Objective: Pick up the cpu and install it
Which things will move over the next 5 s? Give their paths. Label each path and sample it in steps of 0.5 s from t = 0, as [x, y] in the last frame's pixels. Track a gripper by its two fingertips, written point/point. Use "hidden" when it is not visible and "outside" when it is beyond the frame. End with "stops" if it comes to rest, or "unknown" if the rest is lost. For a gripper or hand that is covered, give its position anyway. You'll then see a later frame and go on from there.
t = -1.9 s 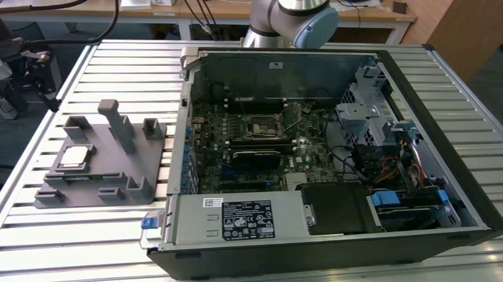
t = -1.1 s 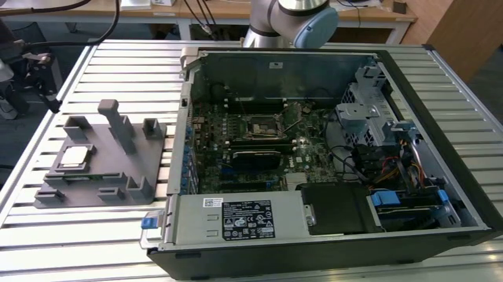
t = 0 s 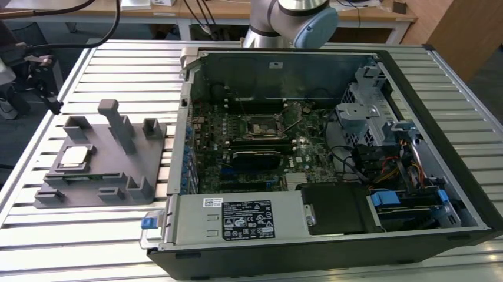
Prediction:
gripper: [64, 118]/[37, 120] [64, 118]/[38, 120] [65, 119]/[38, 121] [65, 120]/[39, 122] [65, 120]/[39, 122] [66, 121]/[40, 123] [67, 122]/[40, 124] [67, 123]/[41, 125] [69, 126]/[44, 128] [71, 129]/[46, 131] [74, 132]/[48, 134]

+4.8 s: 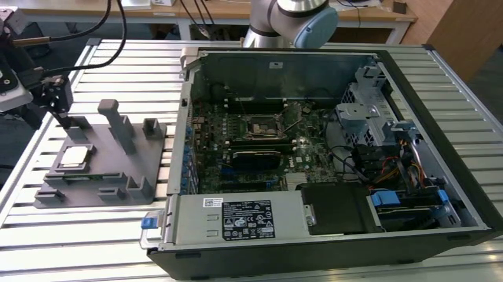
gripper: [73, 131]/[48, 133] [77, 134]/[47, 136] [82, 136]/[45, 138] [84, 139]/[47, 141] [85, 143]/[49, 145] [87, 146]/[52, 147] [89, 148]/[54, 150] [90, 150]/[55, 152] [90, 152]/[56, 154] [91, 154]/[57, 156] [93, 156]/[59, 158]

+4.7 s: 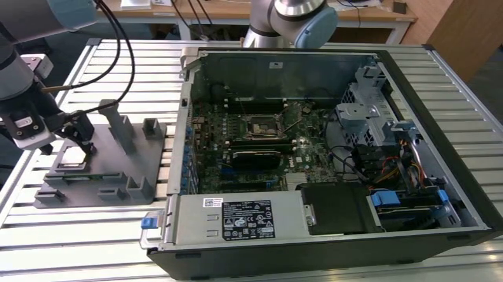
gripper: [92, 155]/[58, 157] [93, 157]/[60, 159] [92, 158]/[63, 160] [93, 159]/[63, 160] [92, 159]/[64, 161] stops

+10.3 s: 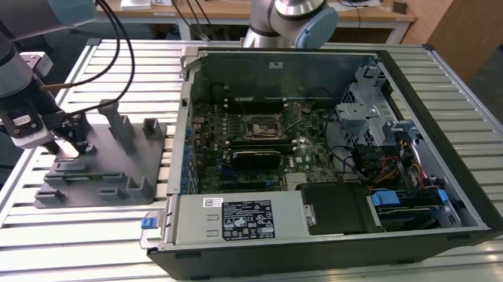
square silver CPU: [68, 150] [66, 149] [65, 148] [64, 147] [63, 146] [62, 145] [61, 144] [60, 142] [59, 141] [57, 139] [56, 138]
gripper: [87, 156]/[65, 157] [86, 154]/[64, 156] [86, 154]/[63, 155] [85, 153]/[62, 154] [84, 152]/[61, 153] [83, 151]/[60, 152] [82, 150]/[59, 151] [82, 149]/[59, 150] [80, 147]/[57, 149] [79, 146]/[56, 147] [78, 144]/[54, 145]

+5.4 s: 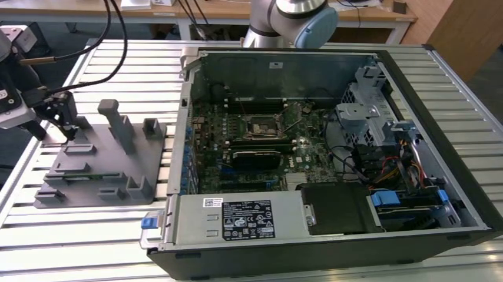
square silver CPU: [54, 136] [52, 134] [50, 132] [48, 129] [46, 127] [44, 125] [41, 121] [37, 116] [32, 111] [27, 105] [23, 101]
gripper: [76, 142]/[53, 143] [74, 140]/[50, 141] [73, 138]/[49, 139] [72, 136]/[47, 137] [70, 134]/[45, 135] [68, 132]/[43, 133] [66, 129]/[41, 130] [63, 125]/[37, 126] [59, 119]/[32, 120] [55, 114]/[28, 115] [51, 108]/[23, 109]

